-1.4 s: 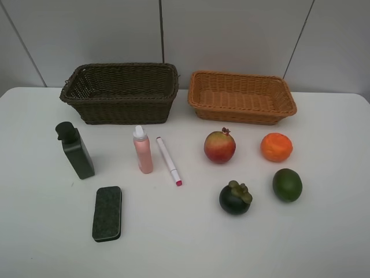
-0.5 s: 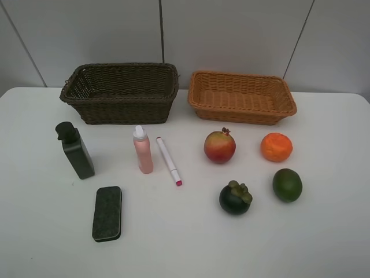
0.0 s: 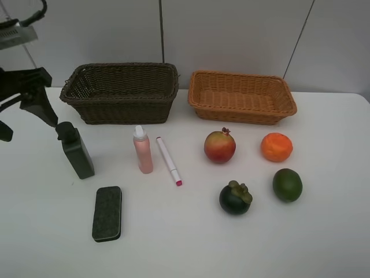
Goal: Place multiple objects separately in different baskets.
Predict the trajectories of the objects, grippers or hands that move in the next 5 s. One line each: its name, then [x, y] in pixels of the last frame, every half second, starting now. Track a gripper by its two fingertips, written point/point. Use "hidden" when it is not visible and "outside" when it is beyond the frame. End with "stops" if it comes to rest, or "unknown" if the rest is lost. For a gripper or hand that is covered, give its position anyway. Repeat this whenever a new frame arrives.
dark green bottle: [76, 151] [76, 152] [76, 152] [77, 153] [76, 113] [79, 75] [86, 66] [100, 86] [123, 98] stops
left gripper: [10, 140]/[56, 126] [28, 142]/[69, 132] [45, 144]/[82, 137] [63, 146]/[94, 143] [61, 106]/[88, 102] [65, 68]/[86, 63] [73, 56]/[92, 52] [71, 60]/[97, 52] [57, 42]/[95, 28] [84, 89]/[124, 81] [111, 137]/[153, 134]

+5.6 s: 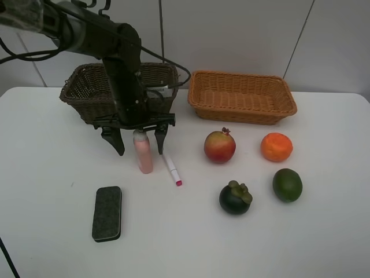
pink bottle with white cap: [143, 151] [140, 150] [140, 113] [140, 76] [147, 73] [152, 82] stops
black and blue board eraser: [107, 214] [107, 214] [107, 214] [107, 214] [107, 214] [107, 214] [107, 214] [107, 214] [107, 214] [108, 211] [111, 203]
left gripper: [121, 155]/[161, 154] [132, 153]/[150, 152] [131, 114]/[148, 114] [130, 75]/[147, 75] [120, 67]/[148, 66] [109, 72]/[148, 67] [76, 160]/[129, 160] [65, 215]/[118, 213] [78, 218]/[126, 217] [89, 215]/[130, 216] [96, 205]/[129, 207]

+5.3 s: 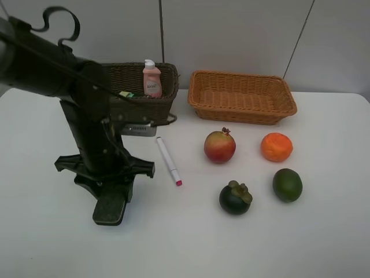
black and blue board eraser: [112, 199] [98, 85] [99, 62] [101, 89] [99, 98] stops
white marker with pink ends: [169, 161] [169, 161] [169, 161] [169, 161] [169, 161] [169, 161] [169, 161] [168, 162] [171, 159] [153, 127] [112, 71]
left gripper: [99, 200]/[128, 202] [86, 86]/[112, 83] [88, 62]/[112, 58] [86, 78]/[114, 69] [94, 95]/[126, 85] [151, 132]/[188, 128] [157, 153]/[191, 151] [158, 162]/[180, 162] [166, 160]/[176, 160] [150, 125]/[159, 125] [109, 65]/[119, 66]

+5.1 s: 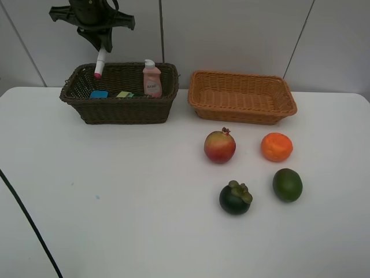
white marker with pink ends: [102, 57] [111, 87] [115, 92] stops
left gripper: [99, 51]/[109, 52] [76, 46]/[106, 51] [59, 27]/[98, 31] [18, 72]/[31, 72] outside outside outside outside outside outside outside
right gripper: outside outside outside outside outside outside outside outside outside [352, 164]/[369, 168] [328, 168]/[354, 171]

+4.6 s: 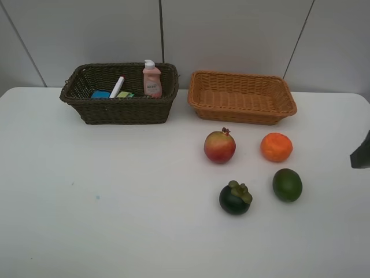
green lime: [287, 185] [287, 185] [287, 185] [290, 178] [293, 168] [296, 159] [286, 130] [270, 93] [268, 97] [272, 97] [272, 97]
right gripper: [352, 164]/[369, 168] [319, 169]/[348, 172] [285, 173]/[327, 176] [277, 171]/[319, 172] [277, 167]/[315, 165] [277, 162]/[311, 159] [268, 133]/[300, 130] [255, 95]/[287, 94] [254, 80]/[289, 82] [258, 114]/[298, 113] [260, 147]/[297, 141]

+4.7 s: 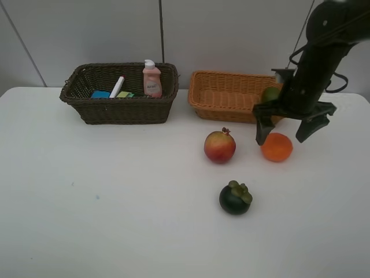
orange fruit: [276, 147] [276, 147] [276, 147] [277, 147] [273, 106] [254, 90] [233, 97] [236, 100] stops
right gripper: [260, 144]/[300, 141] [260, 149]/[295, 141] [258, 157]/[293, 144] [259, 159]/[291, 146] [255, 114]/[287, 105] [245, 93]/[279, 87] [237, 94]/[271, 90] [238, 106]/[277, 101] [225, 176]/[265, 159] [212, 199]/[249, 177] [218, 212]/[250, 189]

